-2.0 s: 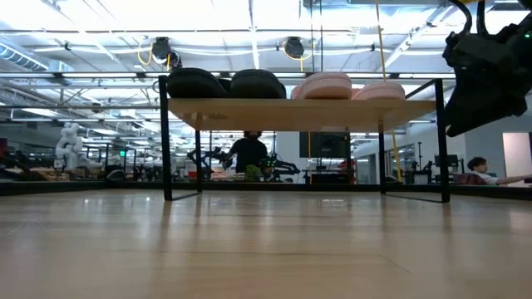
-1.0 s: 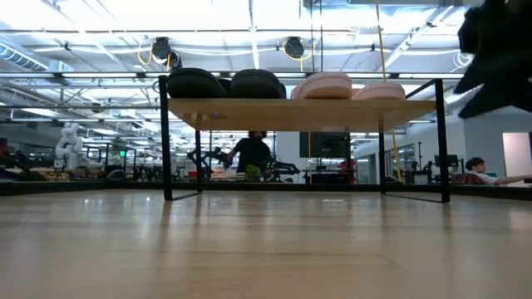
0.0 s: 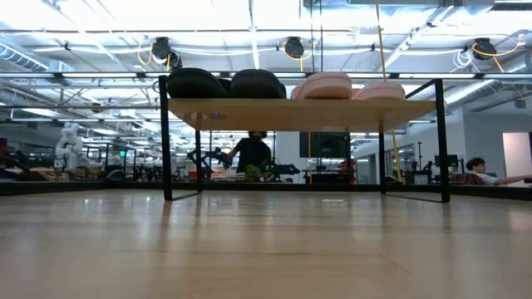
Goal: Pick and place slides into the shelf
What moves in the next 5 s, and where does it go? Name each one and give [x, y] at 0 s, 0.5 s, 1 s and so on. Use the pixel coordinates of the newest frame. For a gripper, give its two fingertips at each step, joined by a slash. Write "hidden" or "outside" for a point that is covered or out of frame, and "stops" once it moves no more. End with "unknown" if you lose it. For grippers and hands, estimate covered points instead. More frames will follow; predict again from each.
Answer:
robot's right gripper: outside outside outside [379, 3]/outside [358, 27]/[365, 11] [357, 32]/[362, 17] [358, 23]/[366, 11] [370, 24]/[381, 15] outside outside outside

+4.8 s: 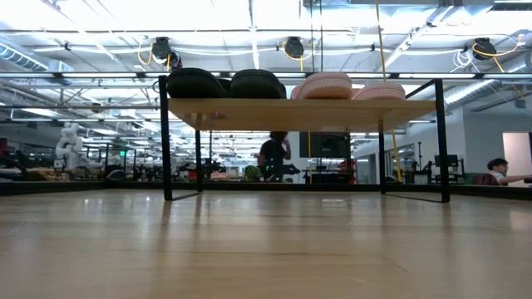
robot's right gripper: outside outside outside outside outside outside outside outside outside [346, 9]/[341, 9] [375, 7]/[372, 14]

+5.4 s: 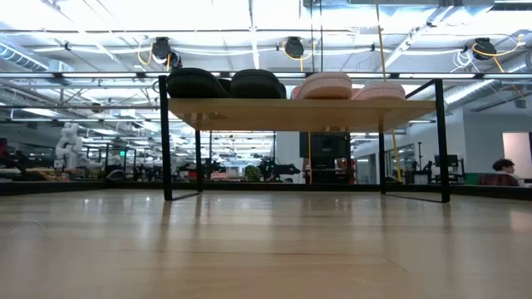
robot's right gripper: outside outside [365, 44]/[362, 43] [368, 82]/[365, 78] [371, 95]/[368, 89] [366, 93]/[365, 90] [364, 91]/[364, 91] [367, 92]/[367, 92] [365, 88]/[365, 88] [363, 83]/[363, 83] [366, 82]/[366, 82]

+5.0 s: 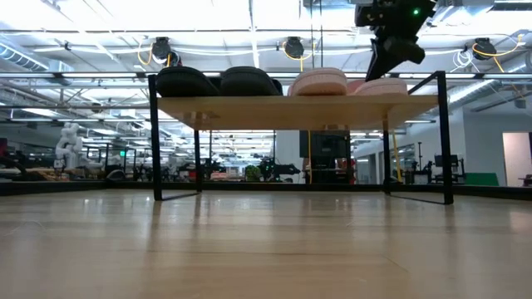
robot's right gripper: [366, 82]/[366, 82] [367, 80]/[367, 80] [366, 80]/[366, 80] [369, 82]/[369, 82] [370, 89]/[370, 89] [372, 102]/[372, 102] [374, 107]/[374, 107] [378, 108]/[378, 108] [367, 91]/[365, 91] [368, 87]/[366, 87] [365, 36]/[367, 39]

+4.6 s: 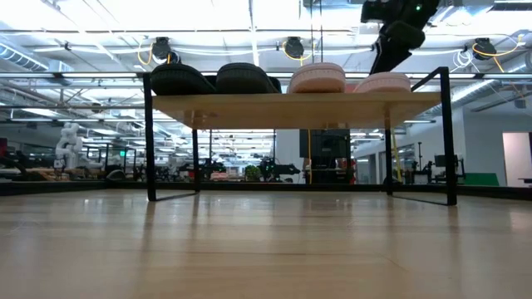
robot's left gripper: outside outside outside outside outside outside [77, 1]/outside [58, 31]/[31, 15] [67, 48]/[44, 36] stops
robot's right gripper: [370, 83]/[368, 82] [366, 12]/[367, 20] outside outside outside outside outside outside outside outside outside

